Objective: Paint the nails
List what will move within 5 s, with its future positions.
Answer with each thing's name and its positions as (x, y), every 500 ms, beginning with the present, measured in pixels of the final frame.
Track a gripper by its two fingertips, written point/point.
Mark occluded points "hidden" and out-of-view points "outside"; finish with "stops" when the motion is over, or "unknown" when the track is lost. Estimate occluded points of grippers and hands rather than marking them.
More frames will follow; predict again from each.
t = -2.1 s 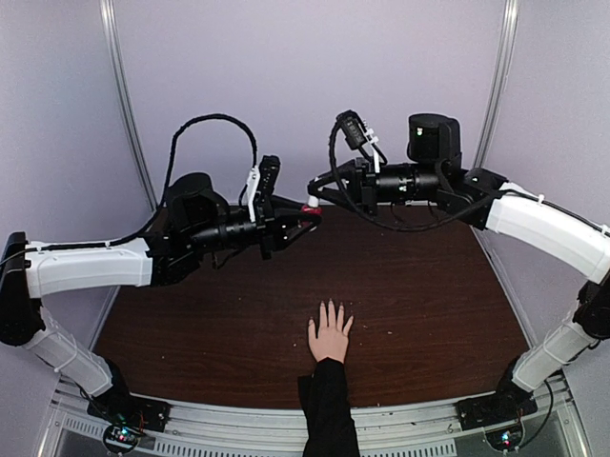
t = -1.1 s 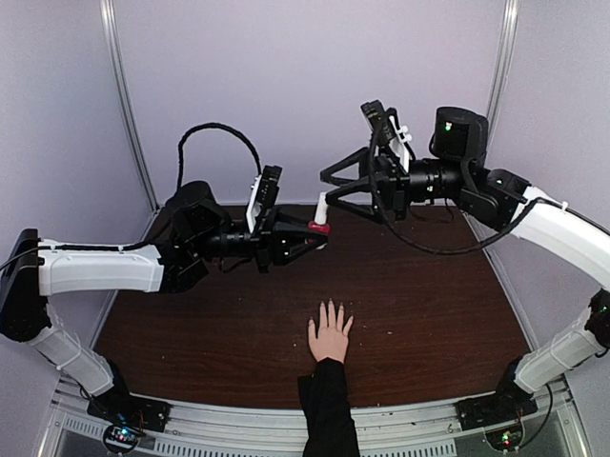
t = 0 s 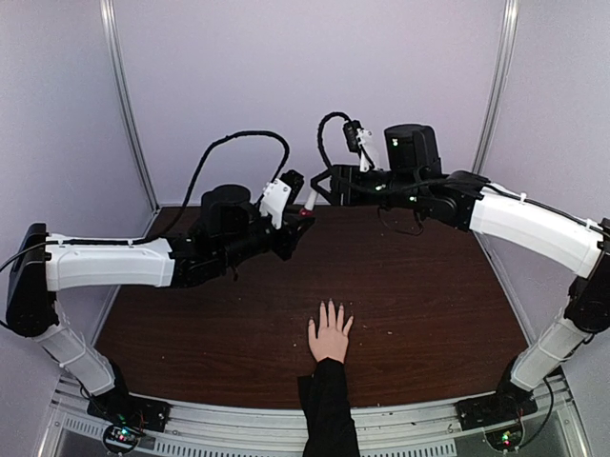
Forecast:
red nail polish bottle: (304, 218) (308, 216) (311, 214) (318, 215) (327, 220) (333, 227) (330, 221) (320, 204) (313, 210) (313, 211) (320, 211)
white cap with brush: (312, 199) (315, 197) (318, 195) (323, 193) (331, 193) (337, 196) (335, 190) (324, 177) (321, 188) (322, 192) (327, 189)
robot's left gripper: (305, 214)/(312, 219) (306, 216)/(313, 222) (309, 216)/(316, 221) (327, 209)/(331, 215) (339, 215)/(337, 222) (346, 225)/(337, 232) (344, 219)/(337, 225) (325, 194)/(327, 200) (319, 207)/(325, 213) (318, 207)/(324, 213) (327, 208)/(331, 214)
robot's right gripper: (313, 183)/(333, 183) (312, 191)/(324, 192) (310, 190)/(314, 191) (321, 179)/(323, 178) (324, 179)/(323, 175) (332, 186)/(328, 182) (333, 201)/(319, 178) (327, 177)/(340, 163) (317, 184)/(334, 180) (318, 183)/(321, 183) (321, 182)/(322, 180)

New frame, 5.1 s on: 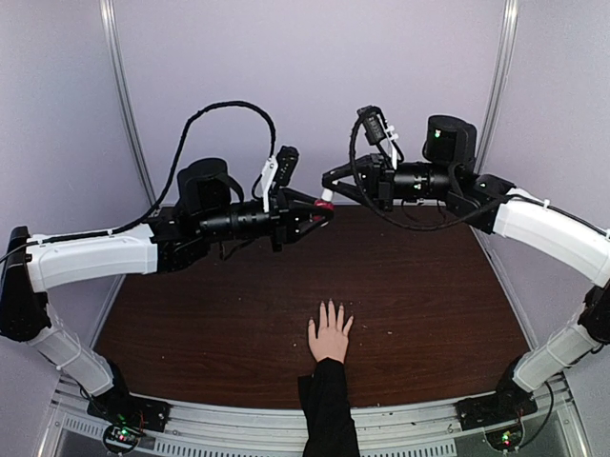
red nail polish bottle: (322, 211) (325, 213) (317, 208) (310, 203) (312, 202) (313, 202) (319, 196) (327, 198) (329, 209) (330, 215) (323, 210)
white cap with brush: (329, 189) (331, 188) (323, 184) (316, 181) (319, 181) (320, 180) (325, 173) (331, 169) (333, 177) (336, 186) (329, 186)
robot's left gripper: (330, 209)/(333, 215) (335, 213)/(336, 220) (318, 203)/(324, 208) (311, 199)/(318, 203) (315, 199)/(323, 202) (317, 199)/(325, 203) (324, 193)/(330, 197) (337, 194)/(340, 200) (341, 208)/(339, 215) (342, 214)/(341, 221) (324, 206)/(330, 212)
robot's right gripper: (323, 182)/(323, 180) (328, 186)/(324, 179) (328, 172)/(337, 163) (324, 172)/(340, 170) (318, 179)/(329, 179) (319, 179)/(322, 179) (323, 171)/(326, 171) (329, 170)/(329, 168) (333, 180)/(331, 177) (335, 183)/(328, 169) (327, 175)/(339, 170)

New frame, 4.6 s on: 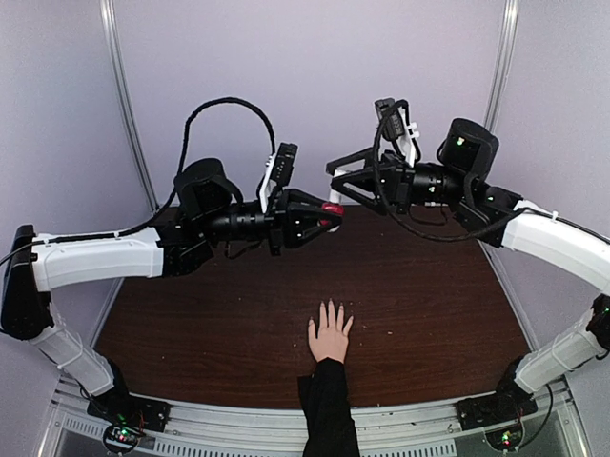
red nail polish bottle: (331, 216) (320, 209) (319, 210) (321, 211) (324, 213) (327, 214) (321, 215) stops
white cap with brush: (336, 188) (327, 186) (329, 190) (331, 191) (333, 190) (335, 189) (330, 194) stops
robot's left gripper: (339, 211)/(340, 218) (324, 205)/(330, 211) (322, 208)/(329, 213) (325, 208)/(331, 214) (334, 212)/(336, 217) (336, 212)/(338, 218) (326, 212)/(330, 218) (324, 217)/(328, 224) stops
robot's right gripper: (333, 181)/(328, 168) (326, 175)/(338, 172) (324, 185)/(329, 185) (322, 185)/(324, 185) (324, 184)/(325, 183) (320, 188)/(326, 180) (324, 184)/(332, 180) (323, 192)/(332, 190) (324, 196)/(327, 195) stops

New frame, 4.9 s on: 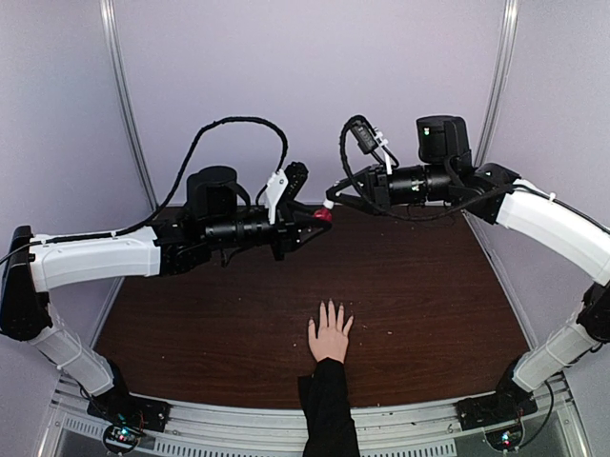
white cap with brush: (332, 196) (334, 195) (338, 192) (339, 192) (340, 191) (342, 191) (342, 191) (341, 191) (343, 192) (348, 190) (352, 191)
robot's right gripper: (329, 195)/(331, 193) (331, 194)/(333, 192) (334, 190)/(336, 188) (336, 189)/(337, 187) (337, 189)/(339, 187) (339, 188)/(341, 185) (338, 189)/(340, 186) (337, 187)/(339, 184) (340, 190)/(342, 187) (346, 186)/(348, 183) (351, 184)/(353, 182)

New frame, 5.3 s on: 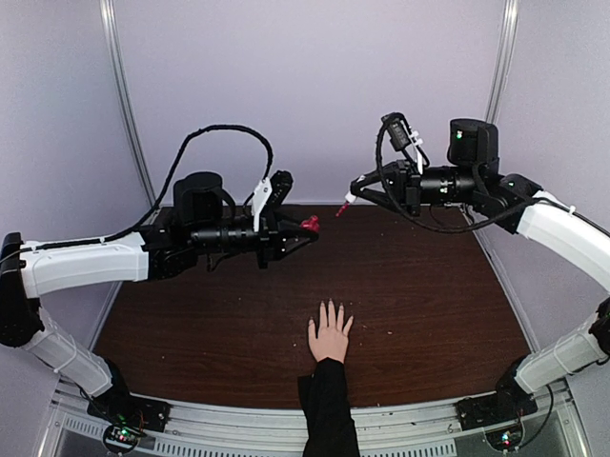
red nail polish bottle: (308, 228) (313, 237) (294, 231) (270, 223) (253, 218) (253, 223) (254, 224) (256, 225) (258, 226) stops
white cap with brush: (354, 192) (350, 194) (343, 222) (340, 251) (340, 273) (339, 272) (337, 268) (337, 269) (337, 272) (335, 279) (335, 283)
robot's left gripper: (314, 228)/(317, 236) (322, 241)/(322, 250) (299, 231)/(301, 238) (272, 221)/(276, 225) (256, 217)/(261, 220) (256, 224)/(260, 226) (257, 224)/(261, 226) (260, 224)/(263, 226) (262, 226)/(265, 228) (262, 230)/(266, 232) (263, 231)/(267, 233)
robot's right gripper: (352, 190)/(352, 187) (348, 188)/(348, 186) (342, 213)/(342, 211) (340, 245)/(342, 243) (338, 271)/(339, 269) (336, 269)/(338, 267) (336, 272)/(338, 270) (336, 257)/(338, 255) (334, 270)/(336, 268) (333, 278)/(335, 276) (333, 282)/(334, 280)

